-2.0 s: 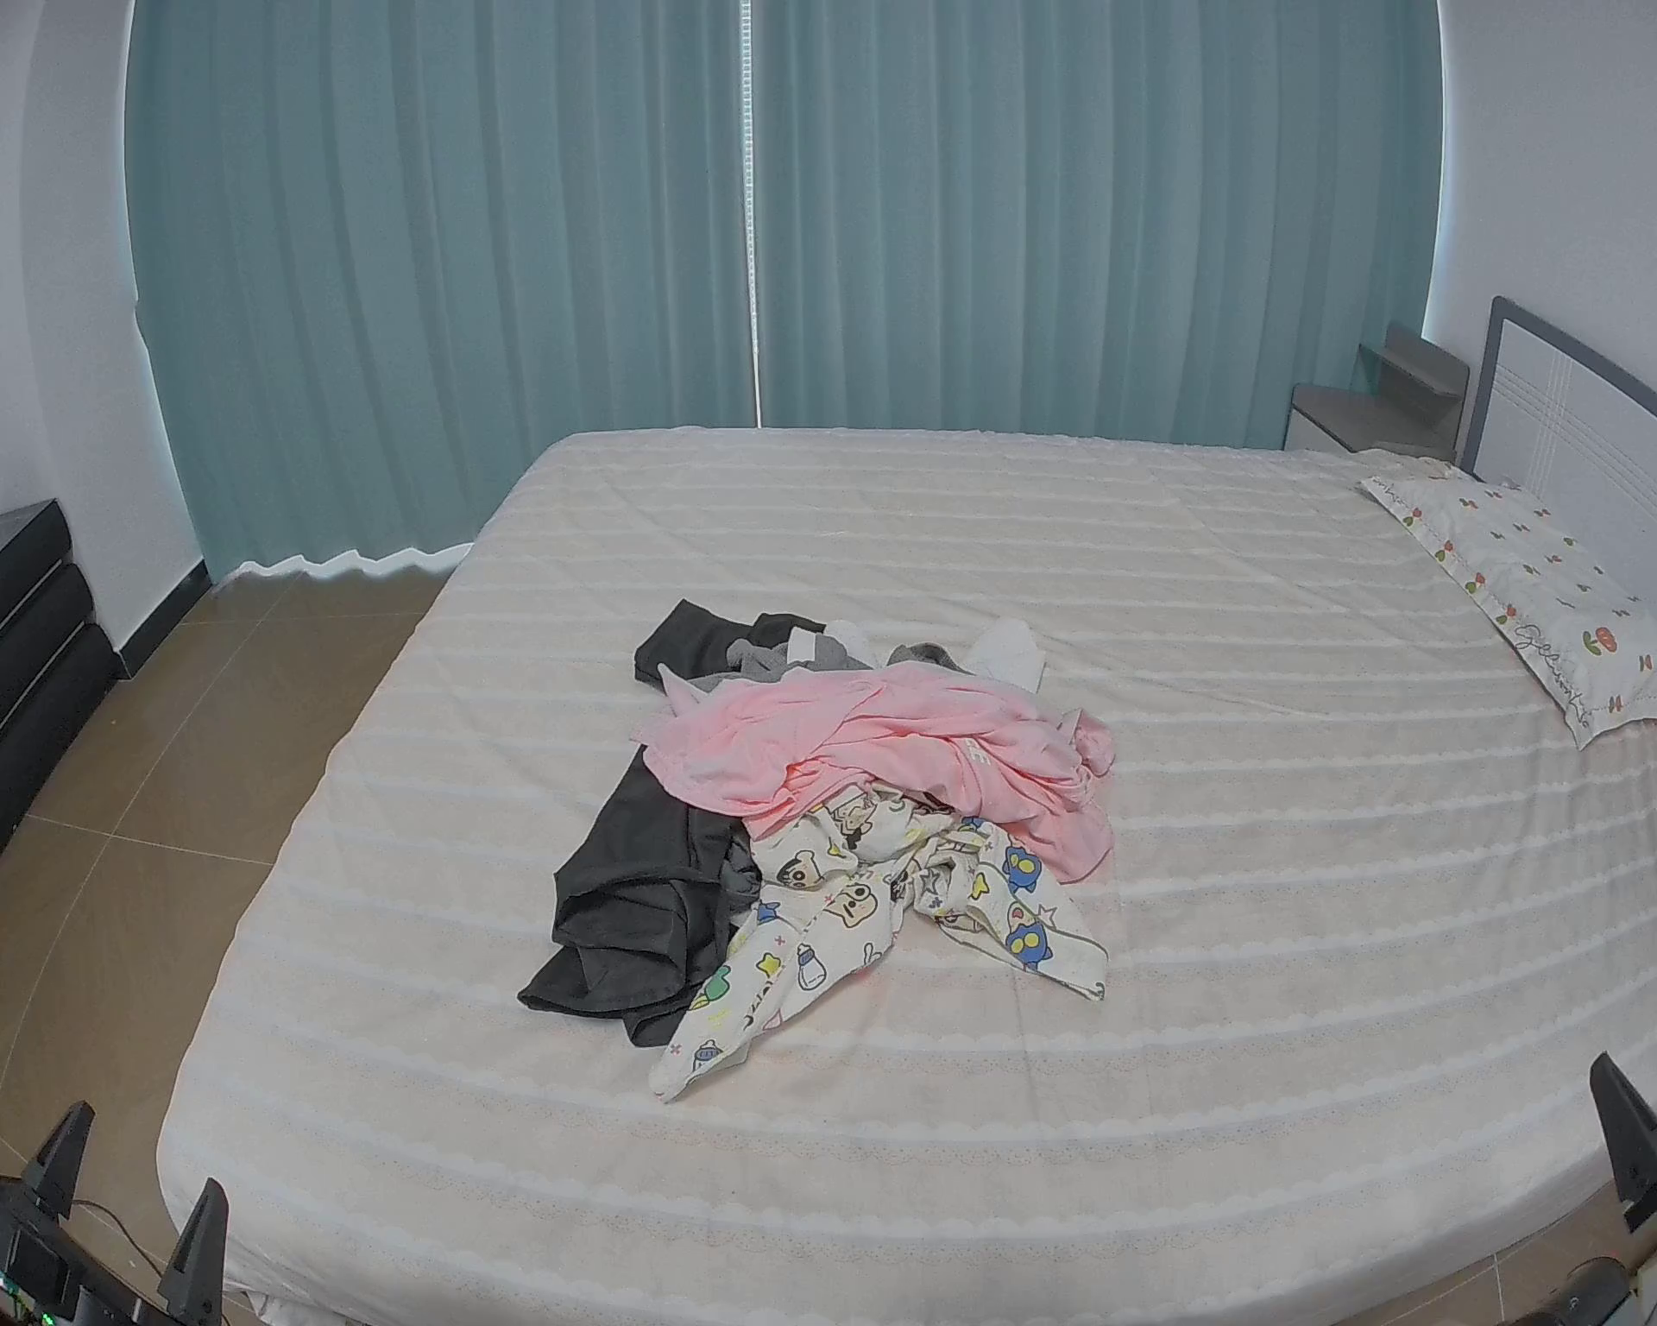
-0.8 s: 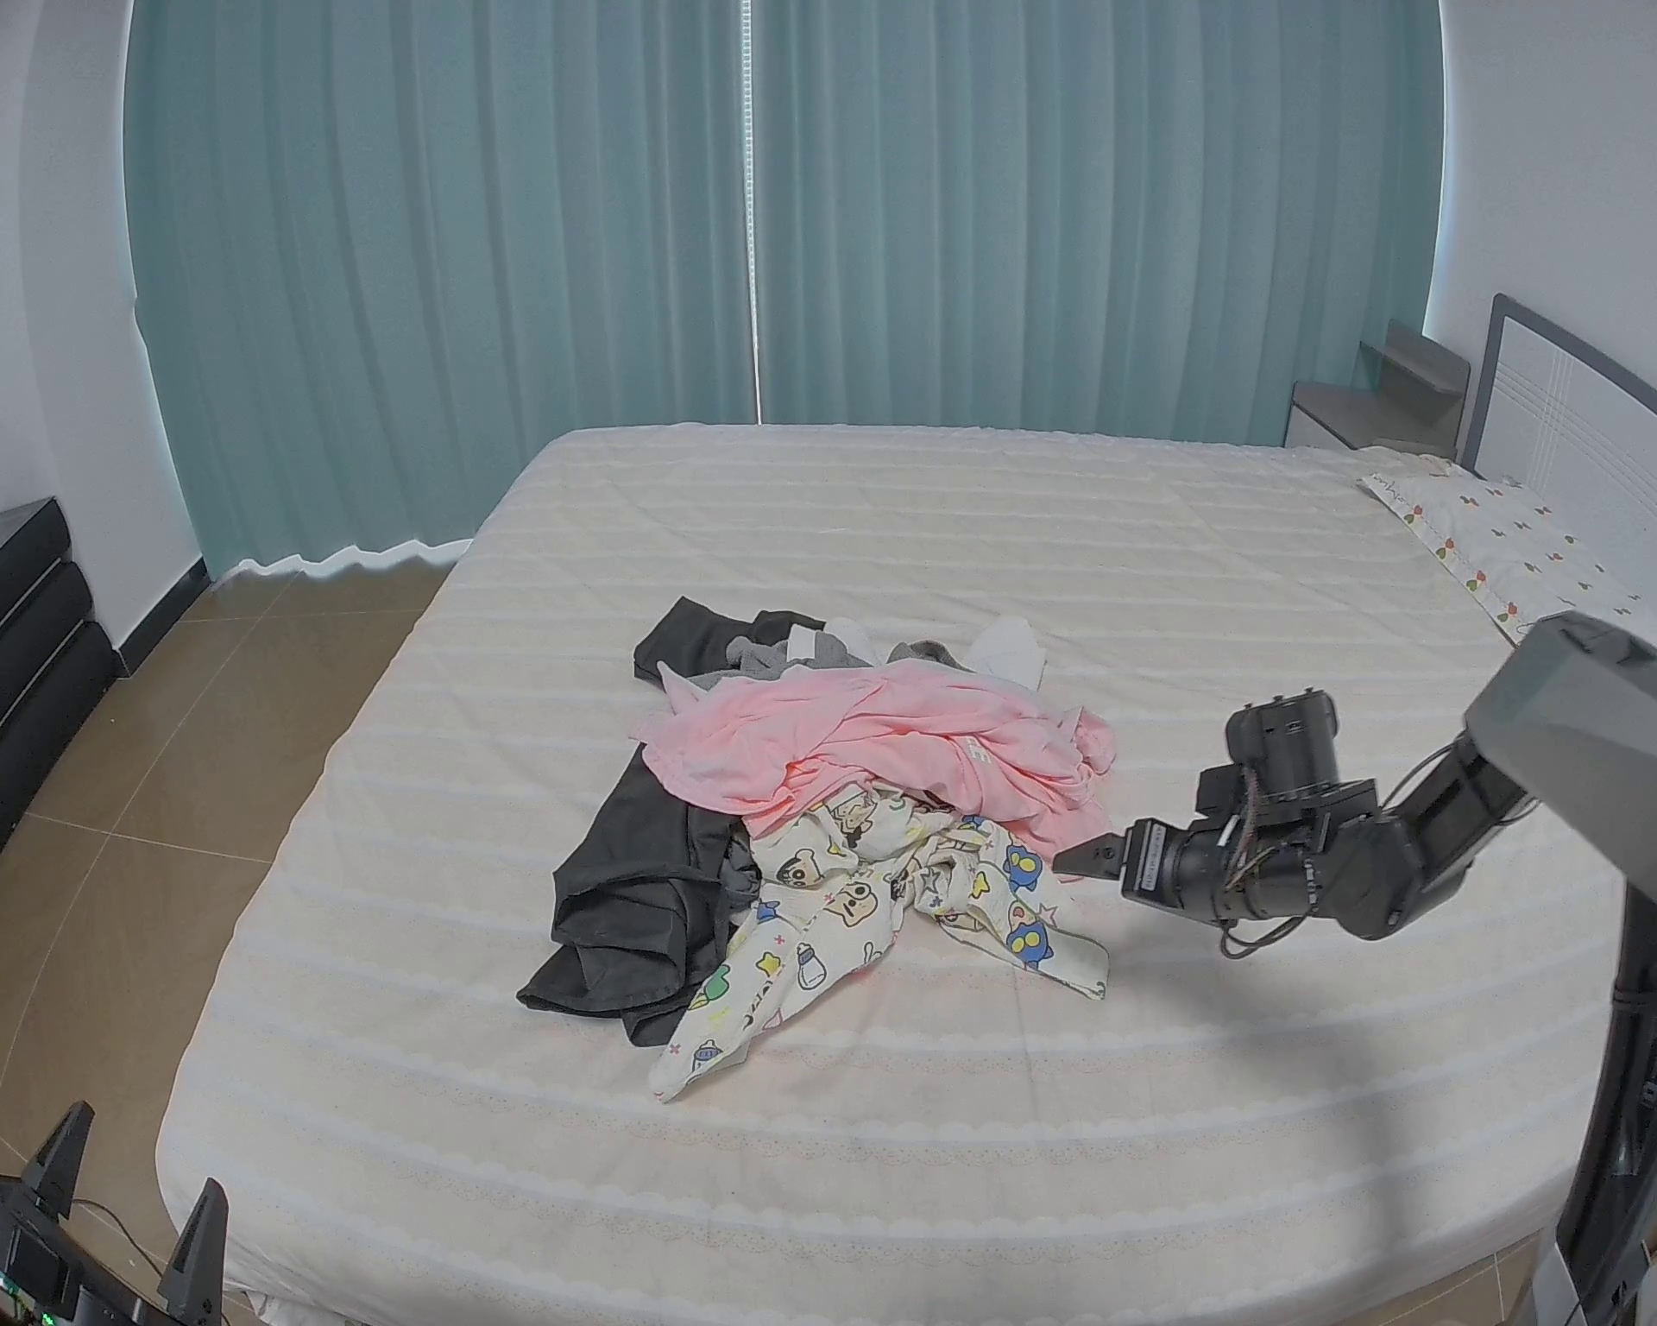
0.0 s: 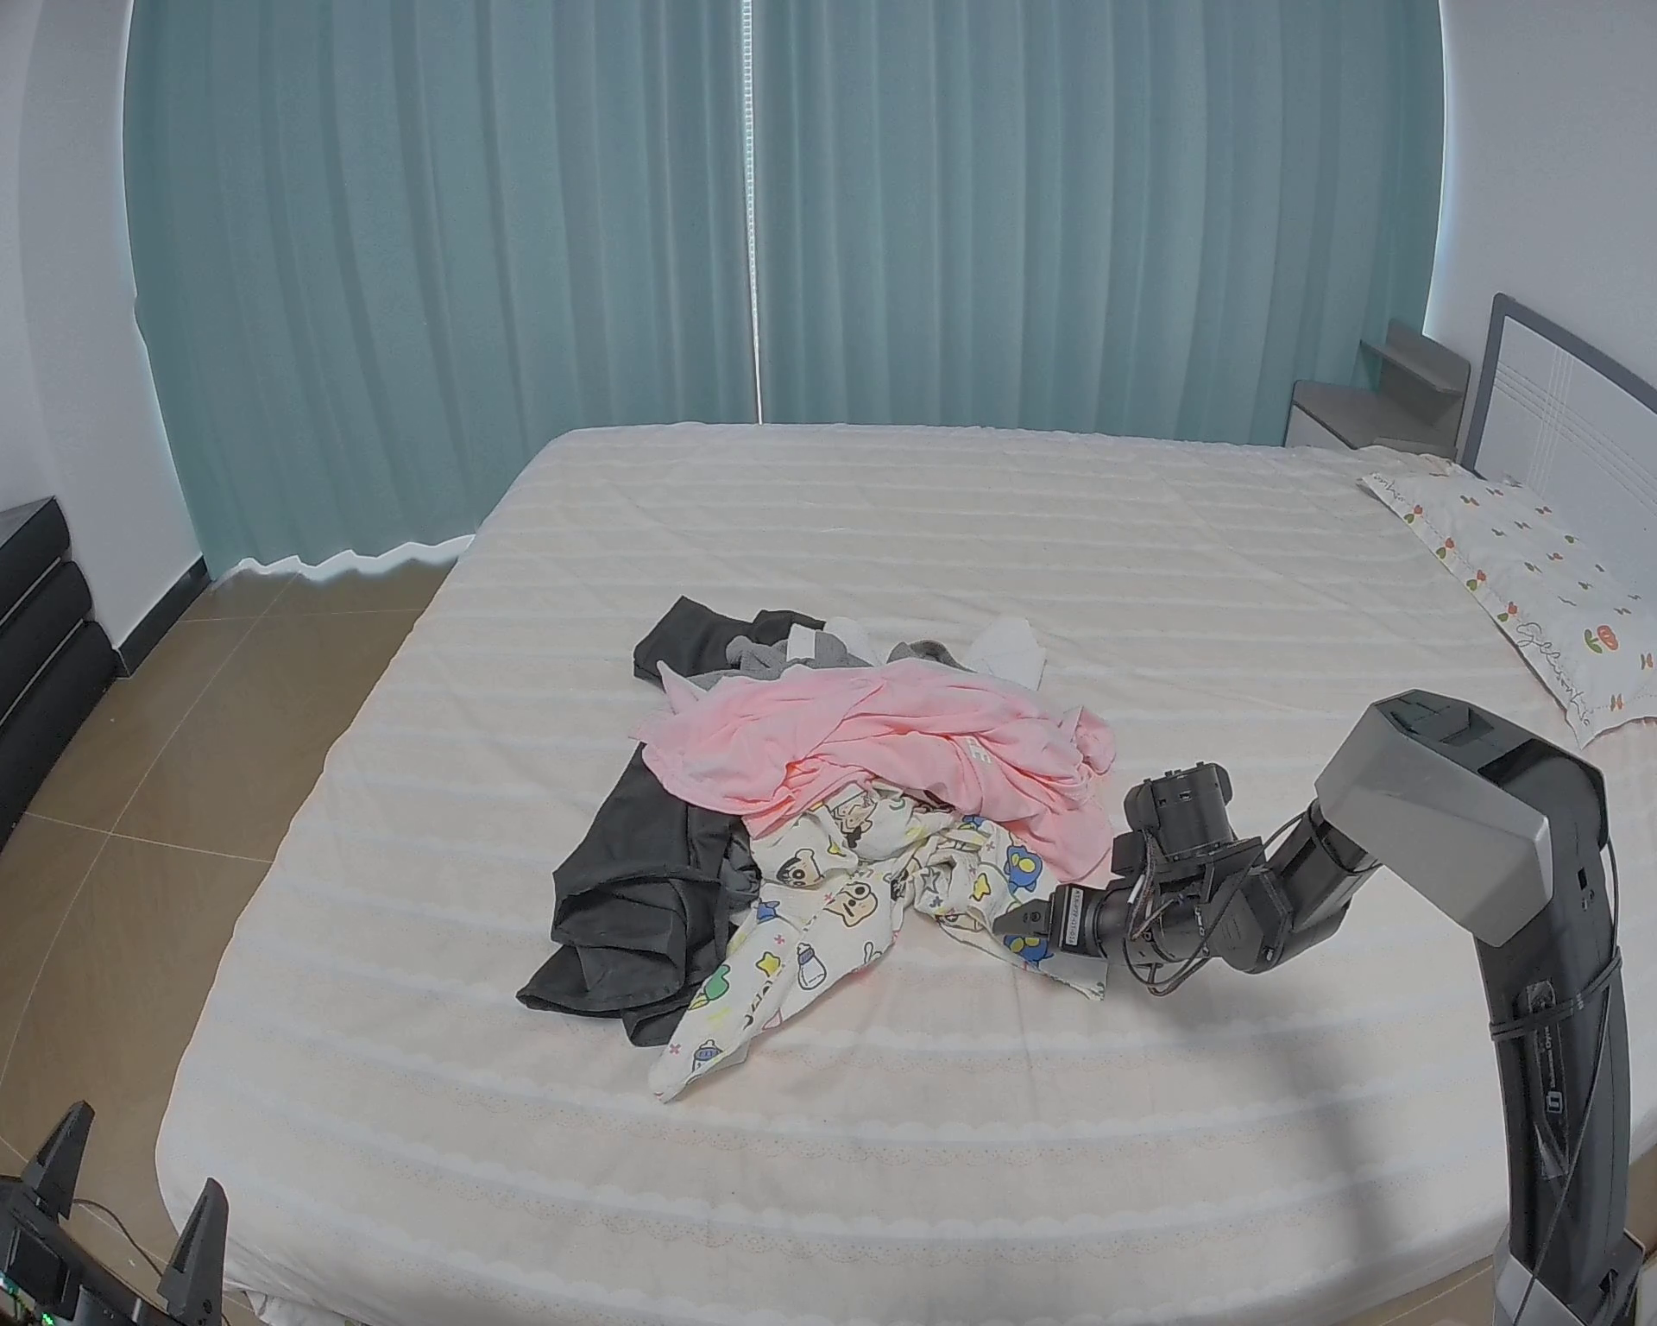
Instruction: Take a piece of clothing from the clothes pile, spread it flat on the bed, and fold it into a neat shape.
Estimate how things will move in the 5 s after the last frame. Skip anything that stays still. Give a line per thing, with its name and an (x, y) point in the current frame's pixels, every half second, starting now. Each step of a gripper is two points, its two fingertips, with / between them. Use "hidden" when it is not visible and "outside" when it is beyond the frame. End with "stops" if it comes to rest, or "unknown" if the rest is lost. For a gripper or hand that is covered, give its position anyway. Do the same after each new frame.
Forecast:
cartoon print shirt: (867, 906) (867, 906) (880, 922) (916, 919) (1004, 937) (1041, 899) (1036, 880) (1032, 862) (1035, 852) (1056, 843) (1069, 844)
robot's left gripper: (90, 1108)/(213, 1182) (90, 1108)/(213, 1181) (90, 1108)/(213, 1182) (94, 1108)/(218, 1187) (85, 1087)/(209, 1180) (152, 941)/(250, 1092) (515, 928)/(618, 1070) (758, 970)/(873, 1072) (797, 1024)/(909, 1098) (789, 1062)/(896, 1114) (802, 1031)/(806, 1033)
robot's right gripper: (1000, 927)/(1082, 943) (1039, 955)/(1043, 955) (1077, 970)/(1080, 971) (1169, 935)/(1171, 936) (1261, 790)/(1260, 790) (1267, 678)/(1265, 678) (1223, 571)/(1220, 573) (1167, 521)/(1165, 524) (1170, 514)/(1168, 517) (1202, 486)/(1200, 489) (1288, 548)/(1287, 551)

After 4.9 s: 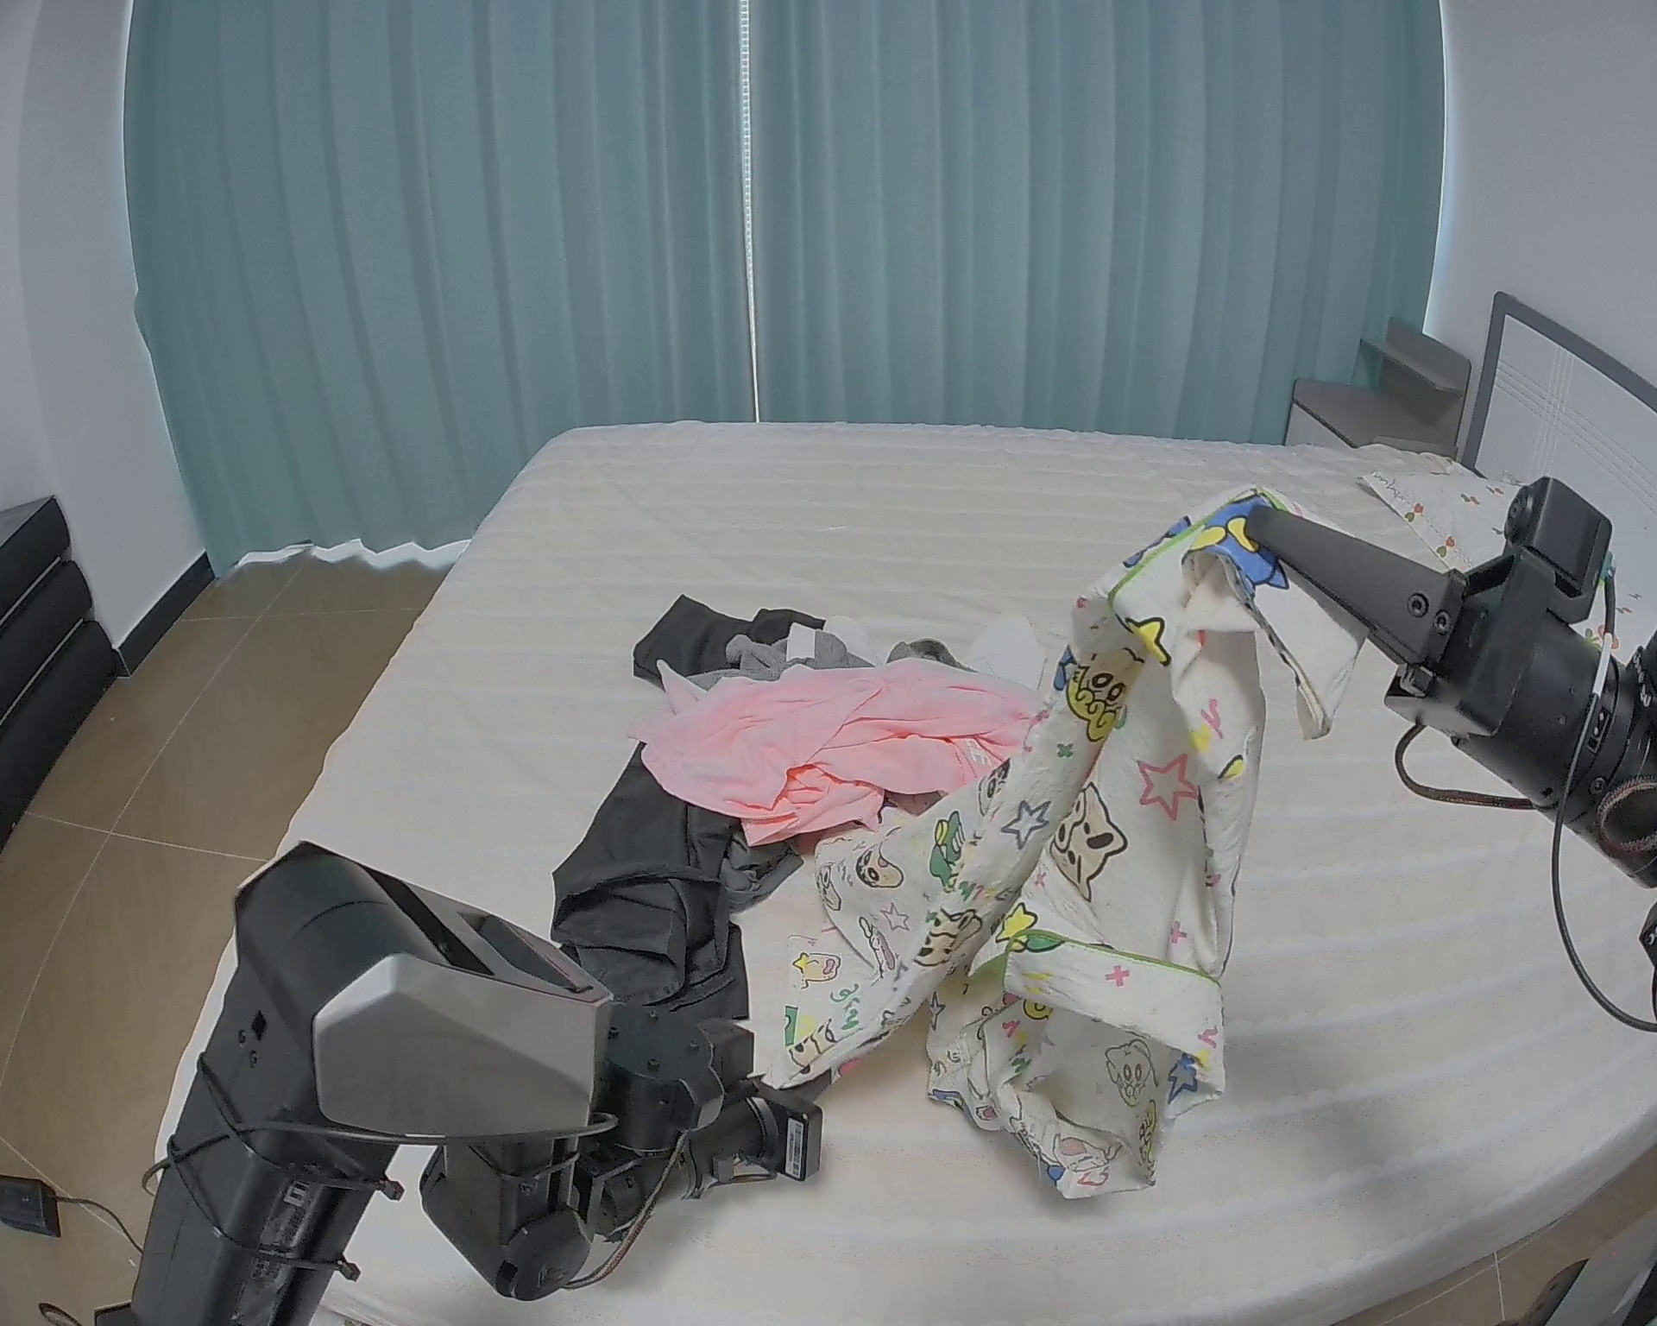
cartoon print shirt: (1077, 860) (1034, 779) (992, 699) (959, 641) (964, 676) (968, 711) (965, 743) (977, 753) (991, 763) stops
robot's left gripper: (812, 1057)/(816, 1058) (671, 830)/(676, 830) (523, 450)/(529, 447) (448, 457)/(454, 454) (461, 533)/(467, 531) (442, 530)/(448, 527) (463, 543)/(469, 540) (498, 551)/(504, 548) (520, 554)/(526, 552) stops
robot's right gripper: (1268, 528)/(1268, 531) (1372, 586)/(1373, 590) (1428, 414)/(1430, 419) (1464, 360)/(1465, 366) (1439, 446)/(1440, 451) (1468, 415)/(1469, 421) (1475, 411)/(1476, 417) (1477, 411)/(1478, 417) (1475, 419)/(1476, 424) (1482, 415)/(1484, 420) (1489, 414)/(1490, 420)

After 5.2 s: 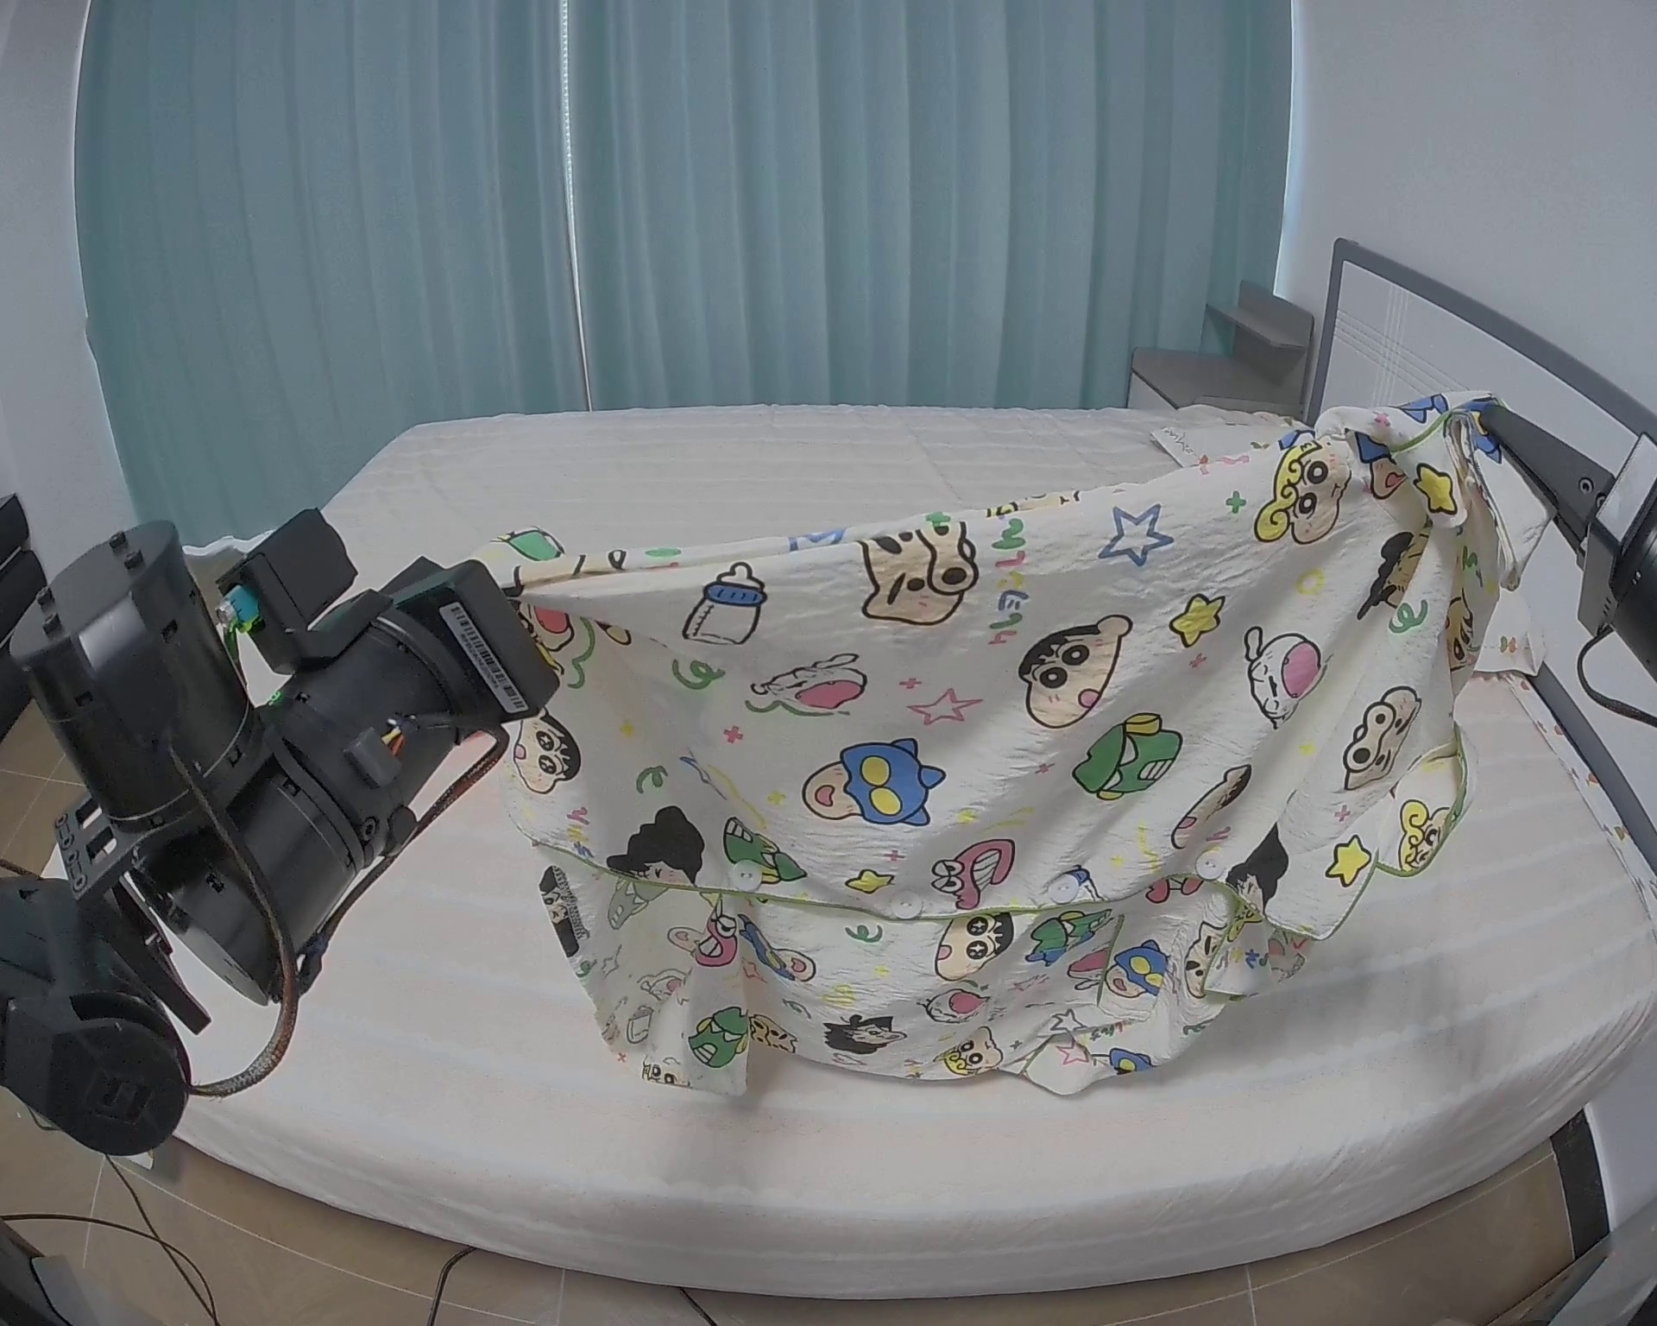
cartoon print shirt: (1004, 764) (1015, 774) (1010, 746) (1028, 829) (1008, 850) (988, 872) (968, 893) (961, 939) (955, 985) (948, 1031) (946, 1036)
robot's left gripper: (527, 551)/(533, 548) (511, 568)/(518, 565) (425, 595)/(430, 592) (358, 582)/(363, 580) (453, 719)/(459, 718) (548, 634)/(554, 632) (608, 629)/(613, 627) (660, 669)/(665, 668) (683, 759)/(688, 758) (604, 783)/(698, 764) (535, 805)/(631, 780)
robot's right gripper: (1490, 414)/(1491, 419) (1510, 419)/(1511, 424) (1600, 417)/(1599, 422) (1650, 440)/(1647, 445) (1526, 581)/(1526, 585) (1454, 584)/(1456, 588) (1401, 577)/(1403, 580) (1345, 619)/(1348, 622) (1279, 694)/(1282, 696) (1208, 704)/(1262, 751) (1207, 720)/(1260, 778)

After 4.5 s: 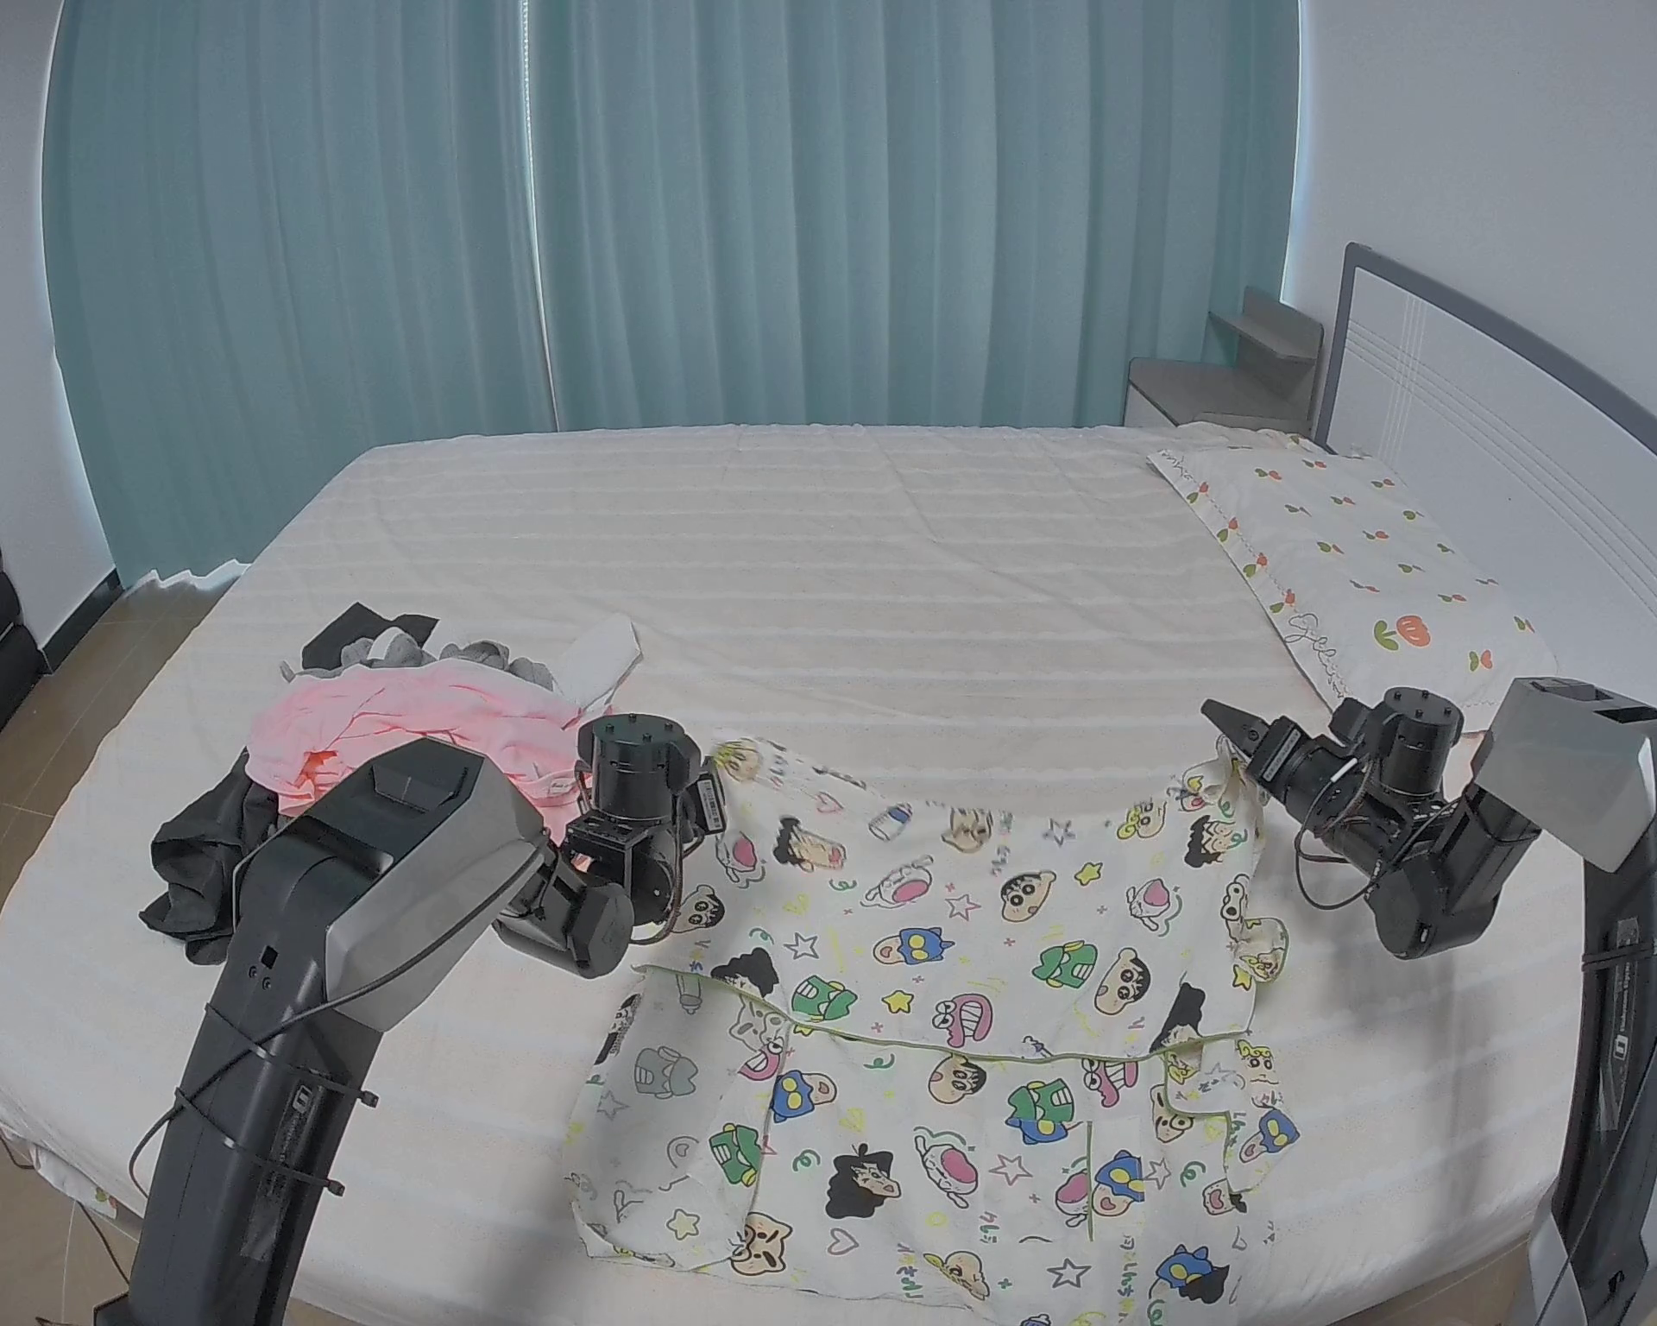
robot's left gripper: (604, 783)/(698, 764) (535, 805)/(631, 780) (533, 840)/(630, 796) (598, 947)/(707, 887) (627, 992)/(735, 927) (663, 1143)/(782, 1090) (712, 1188)/(831, 1130) (710, 1190)/(831, 1135) (704, 1163)/(824, 1111) (677, 1126)/(796, 1075) (688, 1099)/(692, 1098)
robot's right gripper: (1208, 704)/(1262, 751) (1207, 720)/(1260, 778) (1266, 665)/(1305, 739) (1282, 689)/(1315, 770) (1318, 734)/(1345, 824) (1330, 763)/(1340, 858) (1318, 794)/(1330, 888) stops

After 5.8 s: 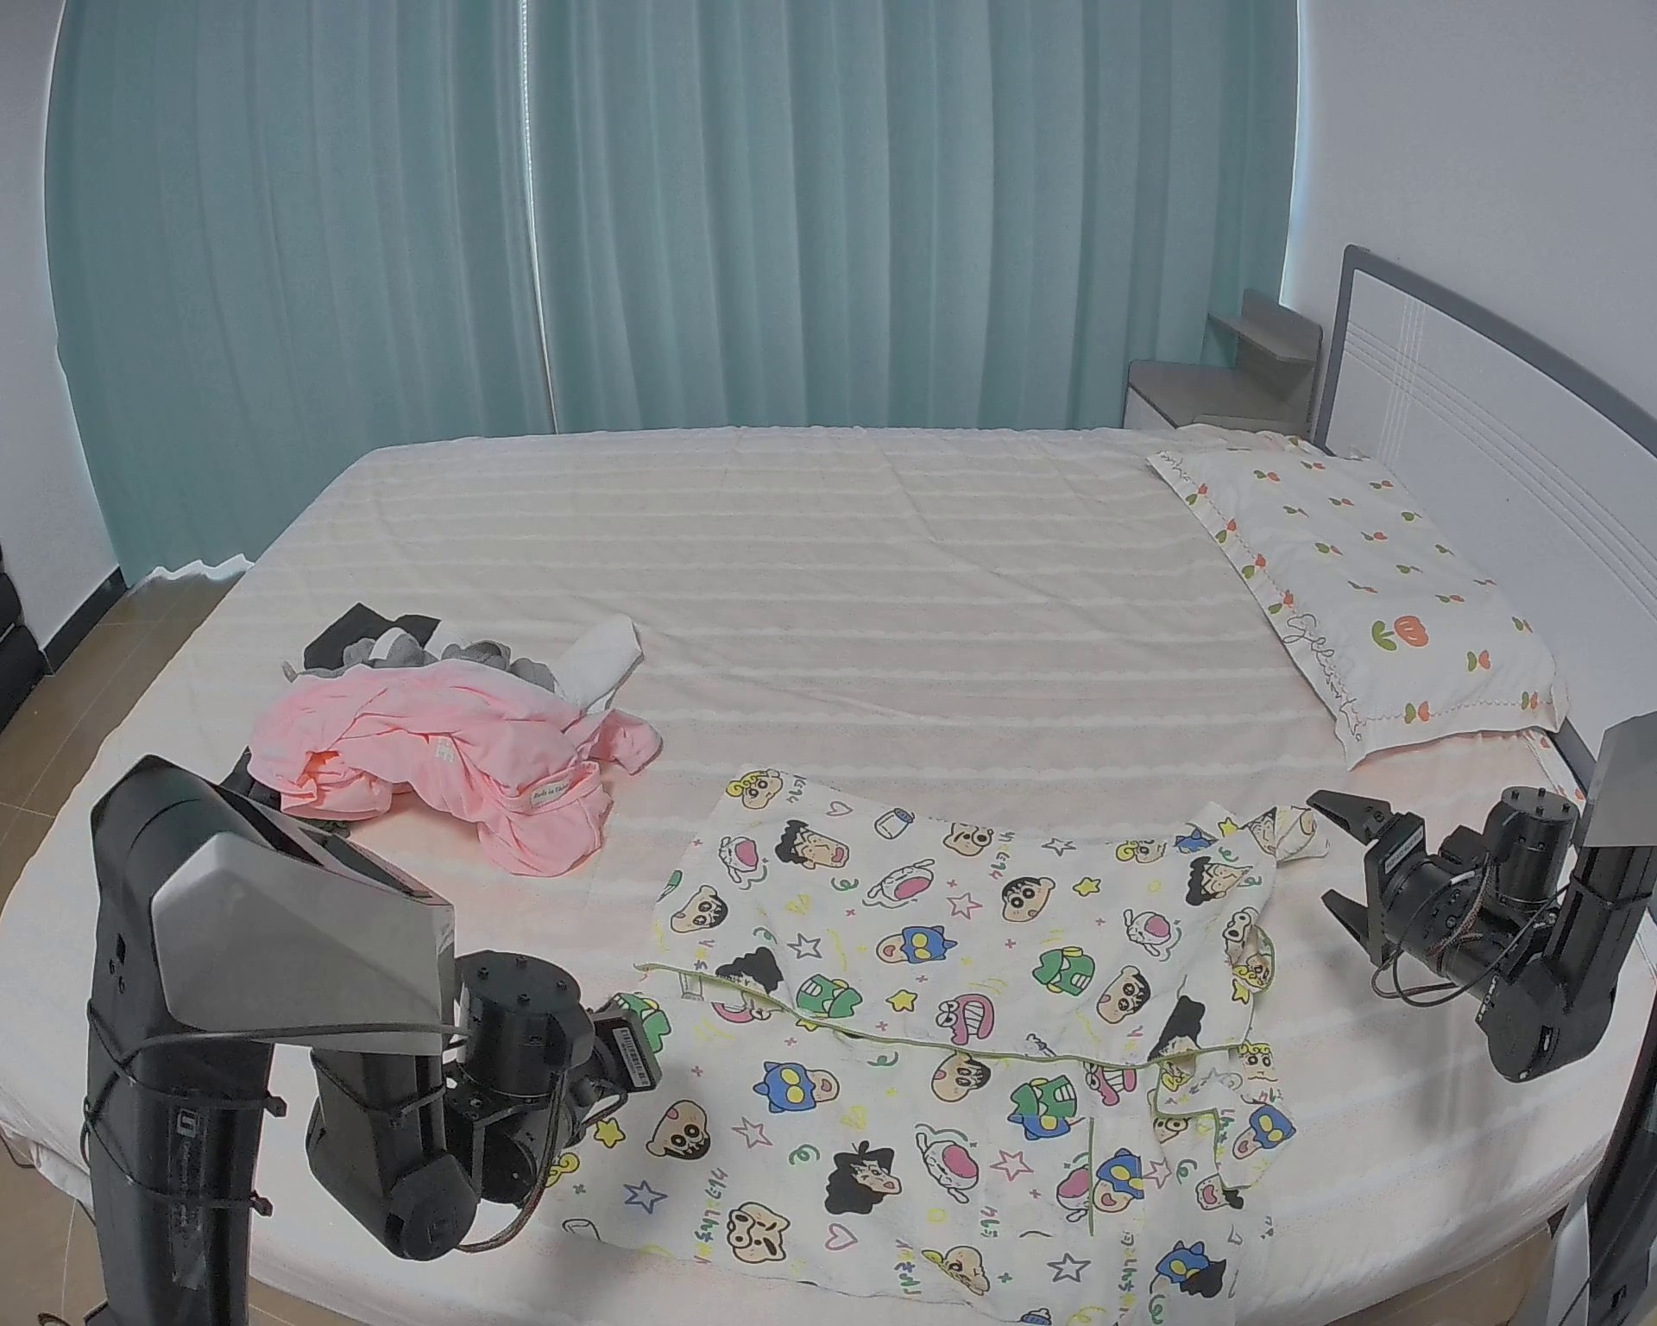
cartoon print shirt: (937, 1041) (937, 1041) (937, 1041) (937, 1041) (937, 1041) (937, 1041) (937, 1041) (938, 1041) (942, 1041) (957, 1038) (981, 1034)
robot's left gripper: (603, 1006)/(607, 1005) (556, 1018)/(648, 1001) (524, 1043)/(617, 997) (528, 1086)/(603, 1018) stops
robot's right gripper: (1315, 801)/(1328, 894) (1316, 802)/(1331, 894) (1290, 891)/(1341, 946) (1297, 948)/(1367, 979) (1248, 998)/(1331, 1007) (1205, 1019)/(1291, 1021) (1233, 1026)/(1244, 1026) (1255, 1021)/(1259, 1021) (1309, 995)/(1312, 996) (1371, 952)/(1374, 953) (1410, 943)/(1413, 944)

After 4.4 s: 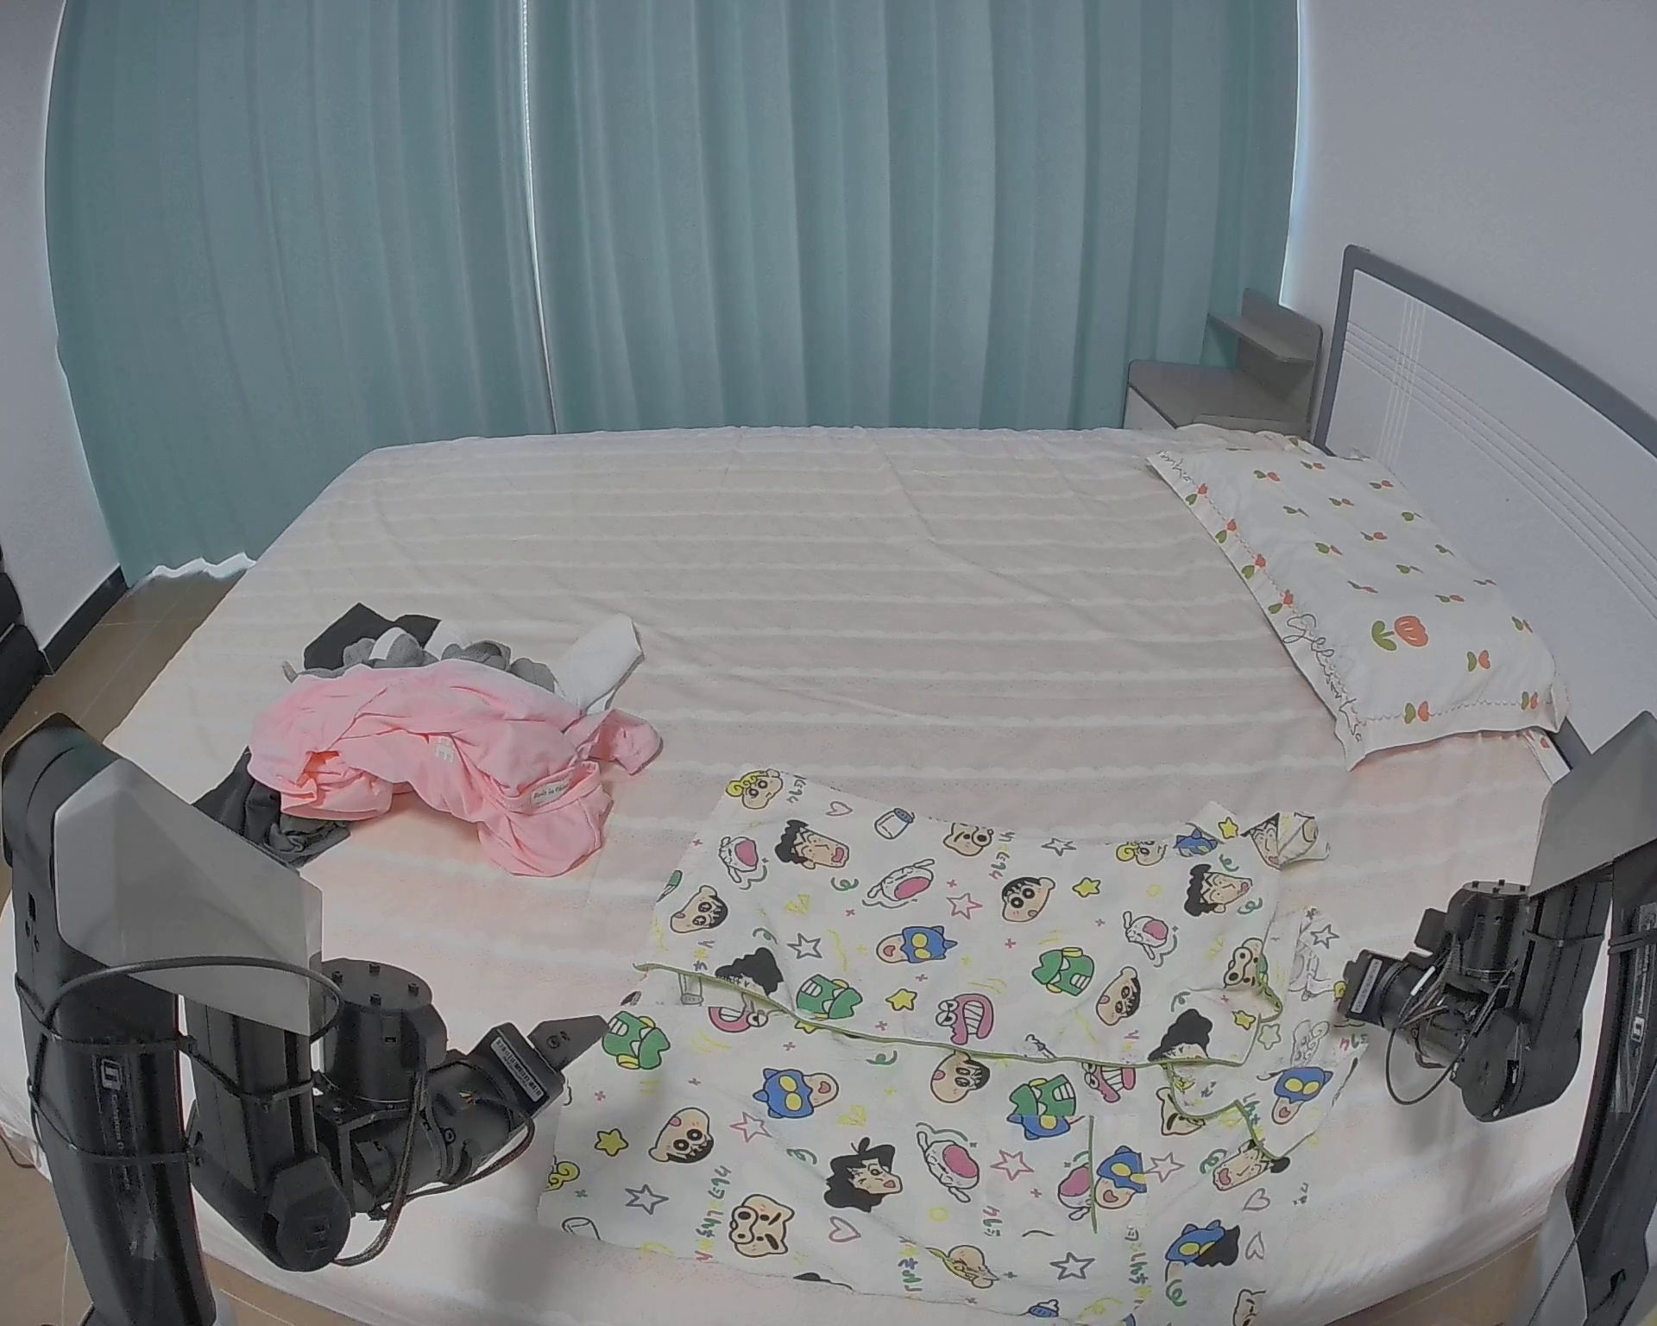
cartoon print shirt: (953, 1039) (976, 1035) (999, 1031) (999, 1031) (999, 994) (989, 927) stops
robot's left gripper: (526, 1097)/(599, 1027) (525, 1097)/(598, 1026) (526, 1103)/(600, 1033) (541, 1129)/(619, 1064) (572, 1157)/(658, 1101) (568, 1128)/(661, 1075) (592, 1100)/(691, 1057) (600, 1096)/(690, 1071) (623, 1070)/(628, 1069) (605, 1064)/(610, 1063) (604, 1066)/(608, 1065)
robot's right gripper: (1359, 961)/(1362, 962) (1406, 946)/(1409, 947) (1416, 940)/(1420, 941) (1387, 928)/(1460, 952) (1334, 1013)/(1400, 1041) (1277, 1087)/(1350, 1102) (1253, 1106)/(1330, 1115) (1238, 1125)/(1320, 1128) (1216, 1148)/(1303, 1147) (1196, 1160)/(1266, 1158) (1253, 1146)/(1259, 1146)

